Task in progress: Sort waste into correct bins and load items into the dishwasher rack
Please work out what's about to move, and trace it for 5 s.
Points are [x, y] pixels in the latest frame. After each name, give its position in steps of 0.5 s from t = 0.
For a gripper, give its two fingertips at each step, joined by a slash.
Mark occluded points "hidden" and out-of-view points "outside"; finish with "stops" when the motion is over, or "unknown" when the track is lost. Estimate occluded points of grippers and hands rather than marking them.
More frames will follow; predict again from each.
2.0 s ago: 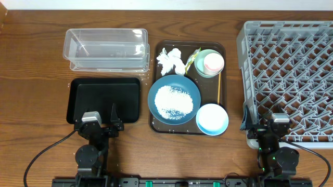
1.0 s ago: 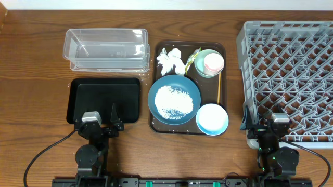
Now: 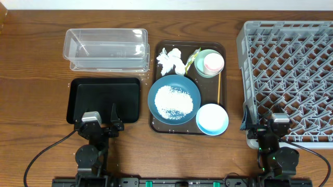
left gripper: [86, 105]/[114, 103] [86, 105]/[114, 103] [91, 104]/[117, 104] [112, 96]/[132, 103] [131, 82]/[146, 91] [161, 80]/[176, 92] [191, 78]/[207, 92] [194, 86]/[209, 92] [193, 89]/[209, 93] [193, 91]/[208, 94] [191, 94]/[208, 98]

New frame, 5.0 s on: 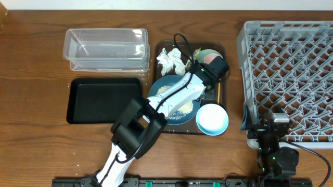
dark blue plate: [174, 100] [174, 100] [174, 100] [174, 100] [173, 95] [170, 94] [158, 92] [141, 90] [136, 89] [131, 91] [127, 91]
pile of white rice: [173, 102] [173, 102] [173, 102] [173, 102] [169, 94] [168, 92] [155, 92] [139, 97] [133, 97] [124, 98] [119, 101]
left gripper: [191, 94]/[208, 98] [191, 94]/[207, 97] [191, 94]/[207, 97] [193, 94]/[206, 97] [197, 94]/[200, 95] [194, 92]/[197, 94] [181, 87]/[185, 89] [162, 80]/[165, 82] [153, 75]/[157, 76] [142, 74]/[146, 74] [132, 75]/[136, 74]

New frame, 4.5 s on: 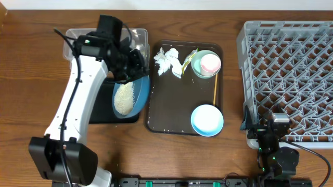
dark blue plate: [131, 91] [127, 91] [122, 92] [118, 88] [101, 87] [94, 90] [95, 92] [109, 93] [136, 91] [132, 82] [159, 87]
pile of white rice: [124, 98] [119, 101] [114, 103] [112, 102] [109, 101] stops
left gripper: [142, 74]/[146, 74] [132, 75]/[136, 74] [123, 76]/[125, 74] [111, 74]/[113, 72] [90, 73]/[92, 71] [81, 76]/[83, 74] [82, 77]/[84, 75] [99, 81]/[101, 80] [134, 84]/[137, 87] [143, 75]/[146, 77] [177, 87]/[180, 89]

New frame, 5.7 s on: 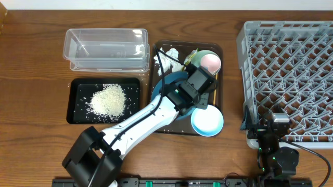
dark blue plate: [175, 96] [170, 94] [171, 94] [171, 94] [171, 94] [170, 94] [170, 94] [171, 94] [170, 96] [169, 103] [170, 104]
left gripper: [196, 99]/[199, 101] [184, 93]/[198, 100] [165, 77]/[183, 80] [158, 90]/[176, 90] [166, 102]/[182, 103] [174, 107]/[185, 109] [174, 110]/[184, 112] [174, 110]/[184, 113] [173, 113]/[183, 116] [172, 116]/[183, 118] [169, 98]/[183, 101]

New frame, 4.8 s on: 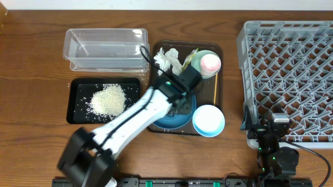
yellow-green snack wrapper: [189, 60] [189, 60] [189, 60] [189, 60] [189, 60] [189, 60] [189, 60] [189, 60] [190, 59] [194, 41] [138, 21]
left gripper: [172, 111]/[184, 112] [164, 79]/[181, 84] [171, 70]/[186, 76] [177, 67]/[190, 74] [178, 66]/[190, 72] [178, 66]/[189, 71] [179, 66]/[188, 70] [182, 67]/[186, 69] [184, 66]/[187, 68] [186, 50]/[189, 51] [134, 33]/[139, 35]

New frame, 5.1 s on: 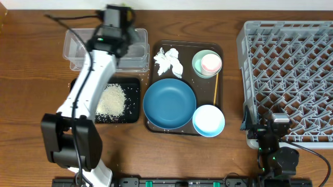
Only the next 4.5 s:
yellow-green snack wrapper: [124, 17] hidden hidden [117, 49] [117, 49] [117, 49] [117, 49] [115, 48] [112, 46] [112, 45]
crumpled white napkin: [169, 62] [169, 62] [169, 62] [169, 62] [172, 61] [185, 57] hidden hidden [113, 51] [113, 51]
left gripper: [121, 30]/[126, 32] [125, 39]/[137, 42] [135, 49]/[152, 53] [164, 63]/[177, 66] [170, 62]/[176, 64] [181, 57]/[185, 58] [152, 44]/[156, 46] [122, 44]/[132, 45] [102, 51]/[121, 53] [82, 83]/[106, 87]

